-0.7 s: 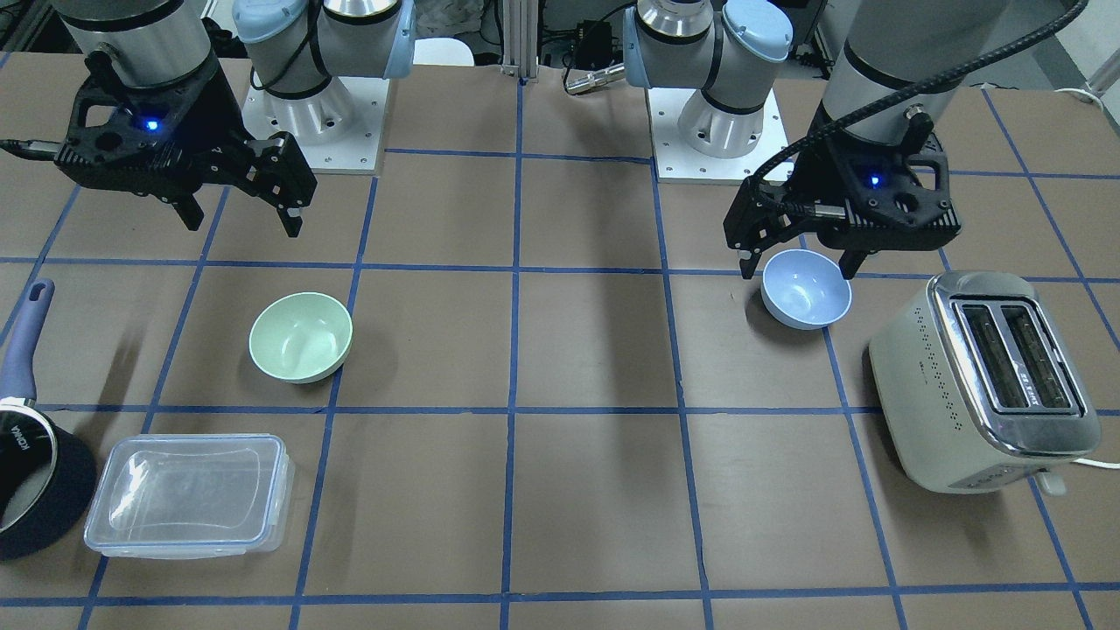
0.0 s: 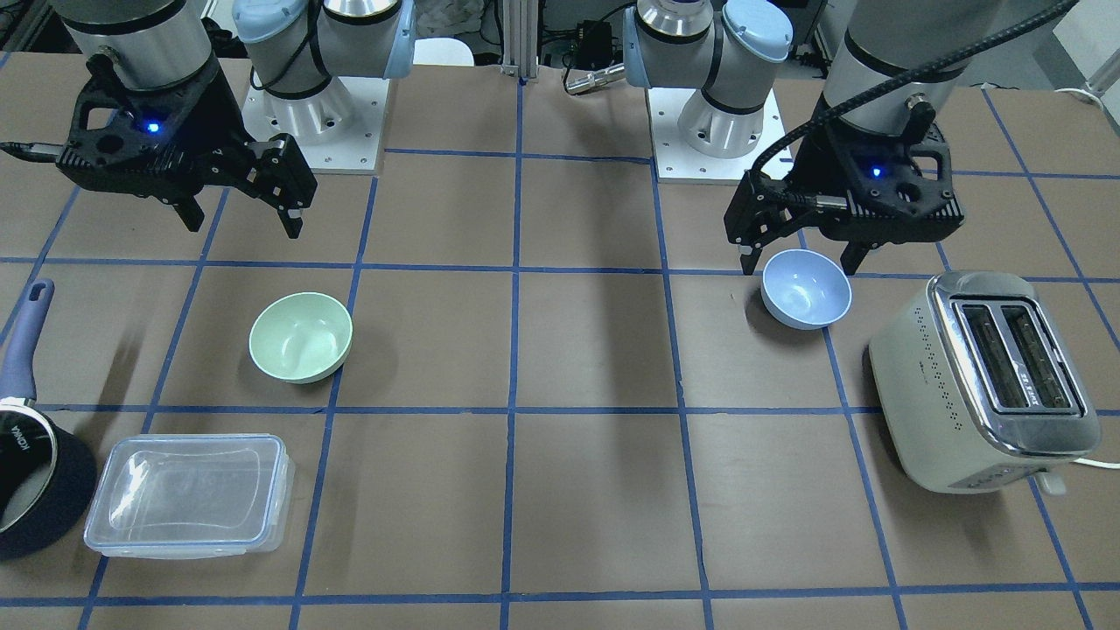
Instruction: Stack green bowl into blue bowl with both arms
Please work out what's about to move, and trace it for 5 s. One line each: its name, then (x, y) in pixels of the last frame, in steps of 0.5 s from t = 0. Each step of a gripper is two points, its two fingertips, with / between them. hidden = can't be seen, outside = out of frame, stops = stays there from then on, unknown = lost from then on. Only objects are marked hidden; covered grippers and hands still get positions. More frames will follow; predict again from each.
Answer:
blue bowl: (805, 289) (805, 289) (805, 289) (805, 289) (805, 289) (805, 289) (805, 289) (805, 289) (805, 289) (765, 296) (700, 314)
robot's left gripper: (842, 269)/(750, 268) (843, 256)/(751, 256) (843, 251)/(753, 252) (831, 251)/(743, 249) (831, 257)/(750, 252) (810, 262)/(750, 263) (784, 272)/(732, 276) (782, 278)/(736, 283) (770, 282)/(751, 285) (741, 296)/(738, 297) (626, 308)/(622, 308)

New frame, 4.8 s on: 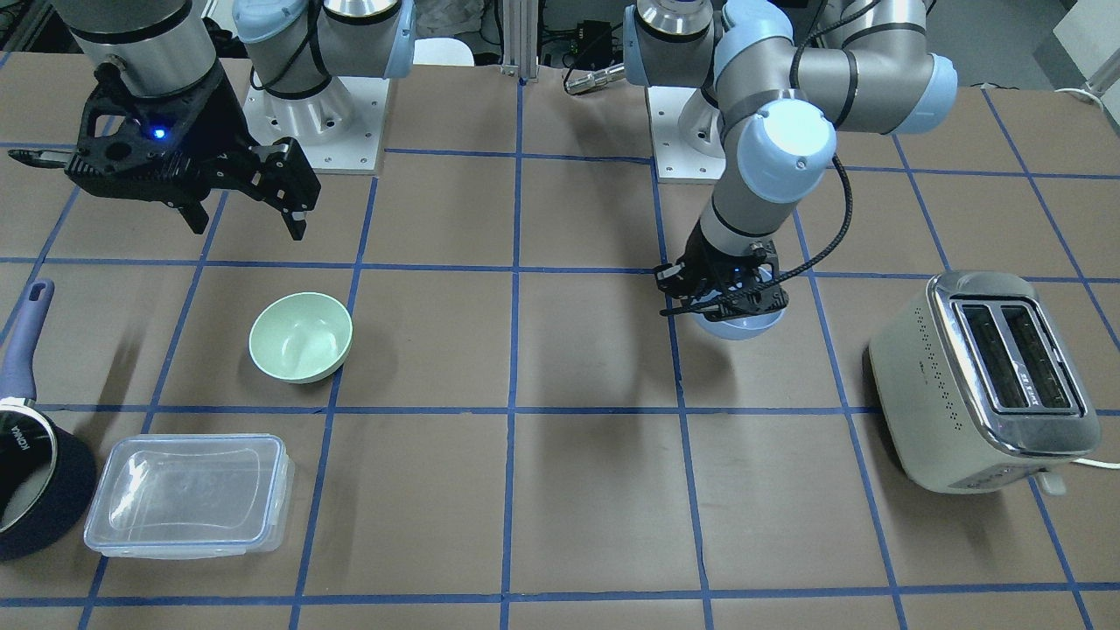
blue bowl: (740, 301) (651, 330) (562, 360) (526, 379) stops
green bowl: (301, 338) (301, 338) (301, 338) (301, 338) (301, 338) (303, 338) (362, 357) (434, 380) (472, 380) (510, 380) (520, 380)
robot's left gripper: (686, 302)/(683, 302) (558, 330)/(555, 330) (490, 364)/(487, 365) (493, 382)/(477, 385) (540, 365)/(477, 373) (730, 342)/(652, 340) (839, 270)/(753, 260) (815, 246)/(729, 235) stops
robot's right gripper: (298, 233)/(209, 228) (299, 236)/(211, 230) (283, 287)/(205, 280) (271, 338)/(204, 333) (283, 336)/(233, 333) (269, 337)/(264, 337) (283, 367)/(280, 367) (399, 375)/(396, 375) (475, 363)/(471, 363) (480, 369)/(476, 369) (493, 372)/(441, 367)

